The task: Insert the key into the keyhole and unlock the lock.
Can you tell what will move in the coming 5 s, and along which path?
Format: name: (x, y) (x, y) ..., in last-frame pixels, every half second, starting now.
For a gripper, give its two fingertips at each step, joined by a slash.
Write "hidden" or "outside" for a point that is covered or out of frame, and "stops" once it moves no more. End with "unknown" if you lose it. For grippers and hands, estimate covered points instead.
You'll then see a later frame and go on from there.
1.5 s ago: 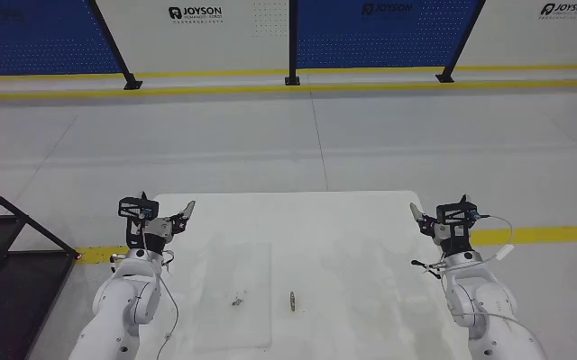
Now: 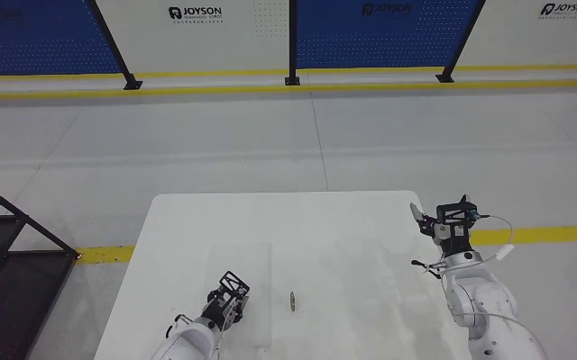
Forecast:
brass padlock: (292, 301) (292, 301) (292, 301) (292, 301) (292, 301) (292, 301) (292, 301) (292, 301) (293, 300) (296, 295) (299, 289)
robot's left gripper: (225, 280)/(251, 301) (234, 288)/(249, 301) (240, 293)/(244, 296) (239, 293)/(240, 293) (239, 289)/(239, 289) (234, 295)/(235, 295) (231, 299)/(231, 300) stops
robot's right gripper: (406, 205)/(464, 197) (406, 205)/(464, 197) (406, 205)/(464, 197) (406, 205)/(464, 197) (406, 205)/(464, 197) (406, 206)/(464, 198) (335, 276)/(372, 239) (297, 319)/(320, 271) (281, 323)/(300, 282) (285, 304)/(290, 294) (289, 289)/(289, 287)

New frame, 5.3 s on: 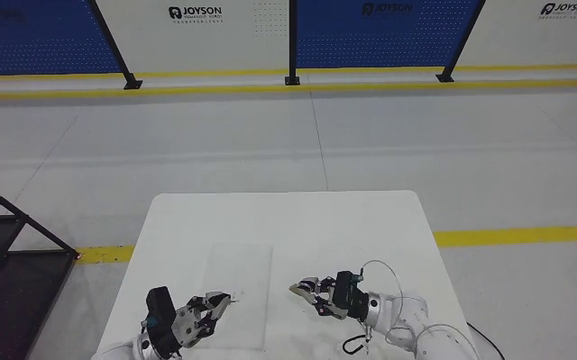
small silver key: (231, 301) (238, 292) (245, 283) (261, 270) (263, 264) (269, 259) (278, 255) stops
brass padlock: (301, 286) (300, 281) (299, 276) (295, 268) (299, 256) (302, 248) stops
robot's left gripper: (231, 295)/(232, 296) (233, 301)/(233, 301) (234, 287)/(234, 288) (250, 261)/(250, 261) (251, 259)/(251, 259) (255, 249)/(255, 250) (267, 250)/(267, 250) stops
robot's right gripper: (296, 288)/(296, 287) (302, 287)/(302, 286) (298, 279)/(299, 278) (292, 266)/(292, 265) (294, 261)/(293, 260) (301, 242)/(300, 241) stops

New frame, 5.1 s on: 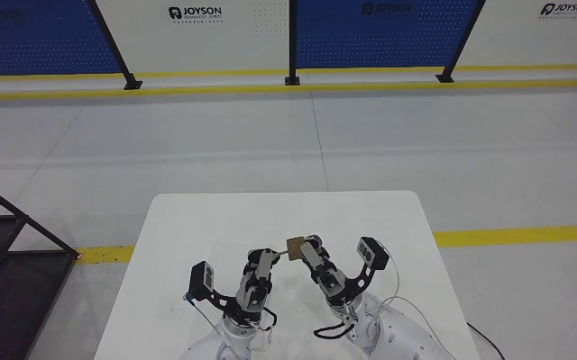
robot's left gripper: (268, 248)/(268, 249) (268, 247)/(268, 248) (267, 248)/(267, 248) (268, 241)/(273, 263) (269, 242)/(274, 261) (275, 253)/(275, 254) (274, 259)/(274, 260) (275, 261)/(275, 262) (276, 262)/(276, 262) (279, 264)/(280, 265) (264, 250)/(291, 296)

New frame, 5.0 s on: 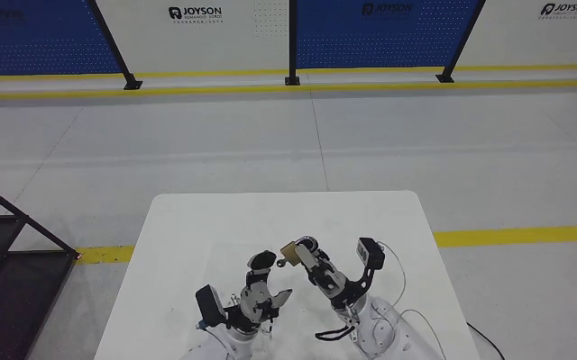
robot's left gripper: (264, 250)/(291, 296) (266, 259)/(273, 314) (275, 265)/(279, 287) (278, 262)/(281, 275) (279, 264)/(279, 264) (280, 265)/(280, 266) (275, 261)/(284, 302) (283, 271)/(283, 294) (281, 270)/(281, 278) (279, 263)/(280, 269) (278, 259)/(278, 264)

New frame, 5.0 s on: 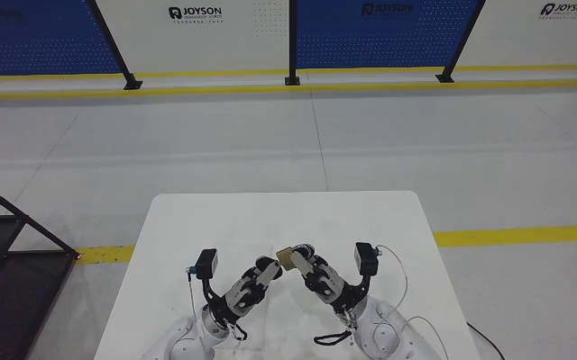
robot's left gripper: (278, 259)/(278, 264) (279, 262)/(279, 262) (278, 258)/(278, 258) (277, 261)/(277, 261) (279, 264)/(279, 264) (279, 264)/(280, 265) (278, 265)/(278, 266) (279, 266)/(280, 266) (276, 266)/(285, 274) (272, 260)/(286, 274) (282, 265)/(283, 266)

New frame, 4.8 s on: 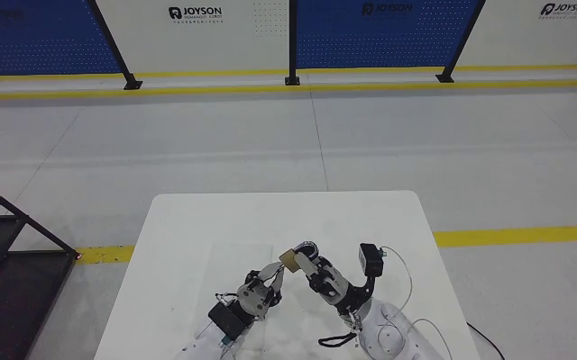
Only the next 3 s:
small silver key: (282, 265) (284, 263) (281, 260) (261, 267) (253, 290) stops
brass padlock: (296, 256) (297, 254) (292, 251) (268, 257) (257, 279) (259, 281) (261, 283)
robot's left gripper: (283, 265)/(284, 266) (280, 265)/(281, 265) (252, 258)/(285, 309) (189, 260)/(212, 311) (179, 257)/(201, 302) stops
robot's right gripper: (294, 253)/(294, 252) (294, 253)/(294, 252) (292, 244)/(292, 244) (263, 255)/(263, 255) (248, 281)/(249, 281) (233, 294)/(256, 279) (234, 300)/(271, 270)

